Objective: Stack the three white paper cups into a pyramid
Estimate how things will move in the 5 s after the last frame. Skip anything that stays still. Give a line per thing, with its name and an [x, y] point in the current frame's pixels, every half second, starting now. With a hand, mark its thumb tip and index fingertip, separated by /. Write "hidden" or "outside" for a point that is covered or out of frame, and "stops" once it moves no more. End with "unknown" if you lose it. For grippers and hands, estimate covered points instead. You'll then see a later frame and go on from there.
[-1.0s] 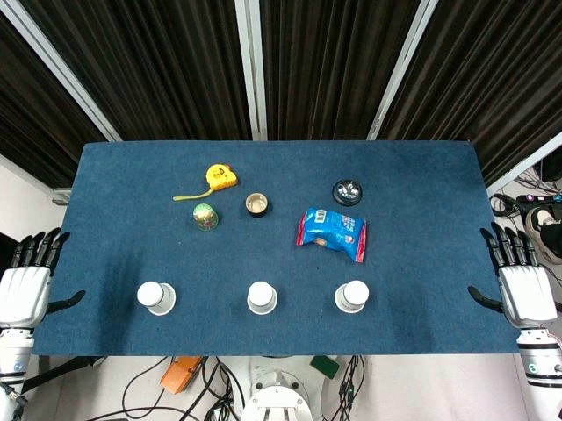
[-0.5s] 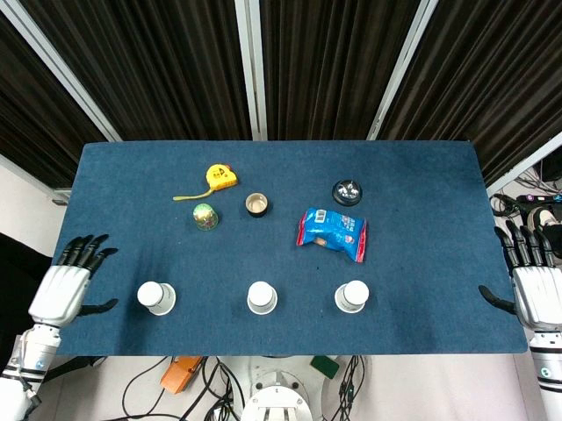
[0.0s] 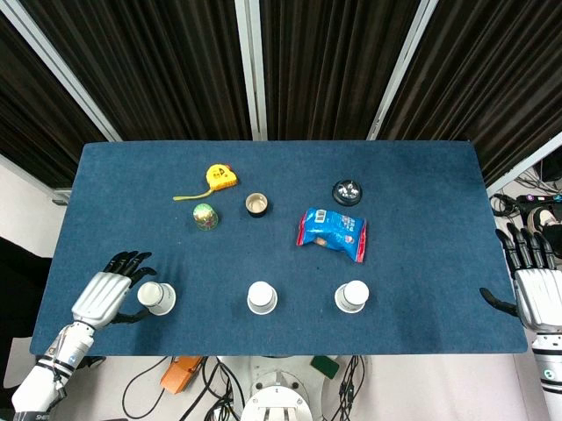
white paper cup: [156, 297] [156, 297] [159, 297] [199, 292] [230, 296] stops
white paper cup: [352, 296] [352, 296] [352, 296] [352, 296] [352, 296] [352, 296] [352, 296] [352, 296] [350, 296] [315, 284] [257, 289]
left robot hand: [148, 311]/[156, 273] [148, 312]/[155, 275] [150, 310]/[157, 278] [190, 303]/[198, 274] [220, 307]/[234, 276] [223, 306]/[235, 276] [206, 302]/[220, 259] [155, 287]/[160, 242] [148, 288]/[150, 243] [134, 292]/[135, 248] [129, 294]/[130, 250]
right robot hand: [480, 289]/[496, 230] [478, 288]/[493, 229] [479, 288]/[493, 230] [481, 289]/[497, 231] [485, 291]/[501, 232] [485, 291]/[501, 233] [441, 300]/[436, 243] [373, 310]/[348, 269] [361, 305]/[343, 277] [331, 294]/[309, 266] [270, 295]/[243, 269]

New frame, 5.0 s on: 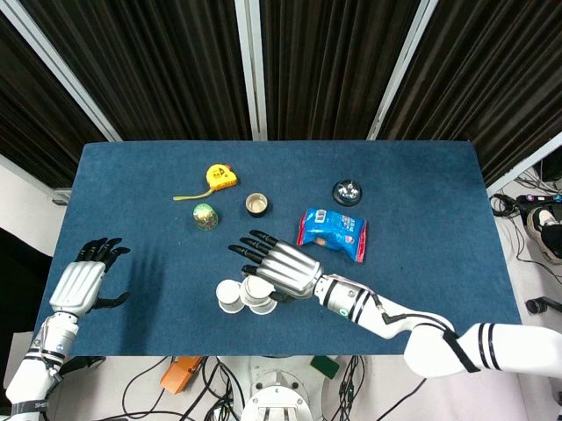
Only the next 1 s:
white paper cup: [257, 289] [241, 290] [238, 290]
right robot hand: [270, 295]/[243, 269] [254, 296]/[225, 272] [256, 291]/[218, 260]

